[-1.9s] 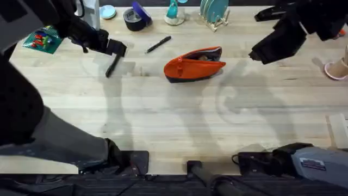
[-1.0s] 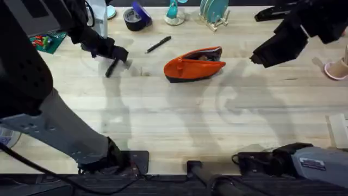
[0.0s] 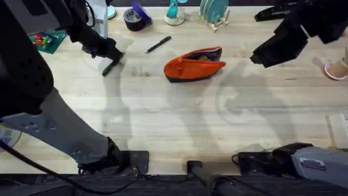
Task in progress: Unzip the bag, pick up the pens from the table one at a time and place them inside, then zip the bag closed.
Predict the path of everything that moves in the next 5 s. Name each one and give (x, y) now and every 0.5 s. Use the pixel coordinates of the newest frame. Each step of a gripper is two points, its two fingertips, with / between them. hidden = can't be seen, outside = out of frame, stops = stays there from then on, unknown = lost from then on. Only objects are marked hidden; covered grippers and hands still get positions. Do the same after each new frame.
black pen: (114, 64) (105, 49) (108, 36) (113, 29) (143, 33) (174, 38) (195, 42) (202, 46) (205, 47) stops
robot's left gripper: (116, 58)/(116, 58) (108, 43)/(108, 43) (110, 31)/(110, 31) (117, 20)/(117, 21) (158, 29)/(158, 29) (186, 35)/(186, 35) (202, 39)/(202, 39) (207, 45)/(207, 45) (211, 41)/(211, 41) (211, 46)/(211, 46) (213, 43)/(213, 43)

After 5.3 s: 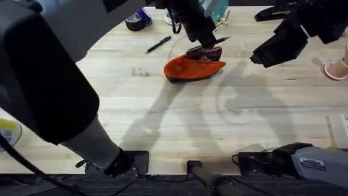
black pen: (208, 45) (207, 44) (208, 44) (207, 48) (206, 54) hidden hidden hidden hidden hidden hidden
robot's left gripper: (213, 42)/(213, 42) (211, 35)/(211, 35) (214, 42)/(214, 42) (213, 43)/(213, 43) (211, 51)/(211, 51) (208, 58)/(208, 58) (205, 55)/(210, 62) (202, 50)/(213, 67) (202, 36)/(214, 56) (175, 19)/(191, 40) (152, 11)/(169, 31)

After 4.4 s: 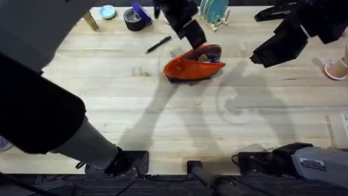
black pen: (158, 45) (158, 45) (158, 45) (158, 45) (160, 46) (162, 48) (160, 44) (156, 31) (160, 29) (180, 35) (199, 39)
robot's left gripper: (182, 20)/(197, 42) (155, 13)/(172, 33) (153, 16)/(168, 34) (152, 34)/(165, 47) (153, 41)/(165, 53) (160, 47)/(160, 47) (159, 46)/(159, 46) (155, 25)/(155, 25) (154, 30)/(154, 30) (180, 36)/(180, 36) (199, 39)/(199, 39)

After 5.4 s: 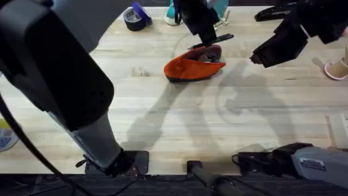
black pen: (211, 42) (208, 50) (207, 52) (206, 53) (204, 56) hidden hidden hidden hidden hidden hidden
robot's left gripper: (208, 41)/(208, 41) (206, 49)/(206, 49) (206, 50)/(206, 50) (205, 53)/(205, 53) (204, 54)/(204, 54) (198, 44)/(208, 63) (193, 41)/(205, 62) (181, 24)/(197, 47) (158, 24)/(177, 46) (149, 35)/(162, 55) (156, 45)/(163, 69)

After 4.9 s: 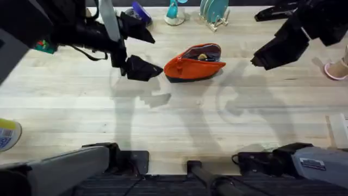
robot's left gripper: (155, 42)/(162, 67) (146, 44)/(155, 67) stops
robot's right gripper: (253, 58)/(276, 34) (253, 58)/(276, 35) (250, 52)/(278, 38) (235, 43)/(268, 38) (216, 51)/(257, 43) (202, 51)/(244, 48) (191, 56)/(229, 53) (177, 61)/(211, 59) (169, 62)/(201, 62) (166, 72)/(196, 72) (166, 74)/(194, 72)

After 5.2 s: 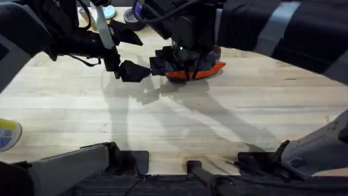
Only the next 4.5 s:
robot's right gripper: (166, 72)/(194, 70) (169, 66)/(196, 65) (168, 65)/(194, 64) (168, 65)/(192, 65) (170, 63)/(194, 62) (175, 63)/(190, 62) (183, 63)/(183, 63) (183, 63)/(183, 63) (183, 63)/(183, 63) (185, 57)/(185, 57)

